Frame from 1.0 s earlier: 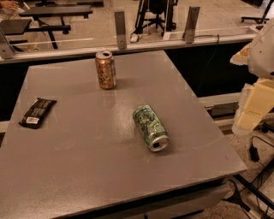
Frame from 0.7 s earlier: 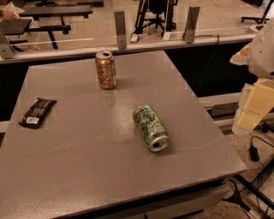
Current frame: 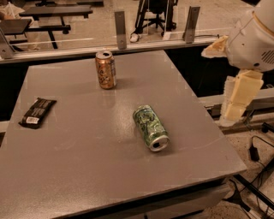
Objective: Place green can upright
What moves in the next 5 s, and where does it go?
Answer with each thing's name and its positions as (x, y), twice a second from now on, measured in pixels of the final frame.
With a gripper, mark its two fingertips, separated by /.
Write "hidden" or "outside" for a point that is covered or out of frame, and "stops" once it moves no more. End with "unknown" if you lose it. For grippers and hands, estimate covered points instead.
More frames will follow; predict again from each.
green can: (151, 128) (151, 128) (151, 128) (151, 128) (151, 128) (151, 128) (152, 128) (153, 128) (155, 128) (154, 124) (149, 119)
robot gripper: (202, 54)/(224, 125) (175, 55)/(213, 123) (152, 59)/(203, 122) (130, 84)/(199, 125) (118, 109)/(194, 128) (117, 125)/(191, 130) (123, 133)/(186, 132) (131, 136)/(178, 134) (140, 139)/(171, 135) (137, 133)/(169, 133) (132, 122)/(162, 130)

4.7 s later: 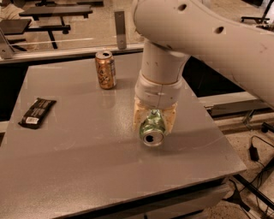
green can: (154, 123) (147, 117) (141, 112) (136, 109) (134, 113) (132, 117) (128, 122) (124, 126) (120, 130) (116, 134) (114, 137)
robot gripper: (136, 130)/(169, 133) (130, 118)/(159, 129) (124, 105)/(148, 125) (120, 96)/(140, 123) (122, 97)/(137, 125) (121, 101)/(135, 130) (121, 104)/(131, 133) (119, 107)/(126, 136) (115, 111)/(122, 140) (111, 115)/(118, 144) (109, 116)/(118, 147)

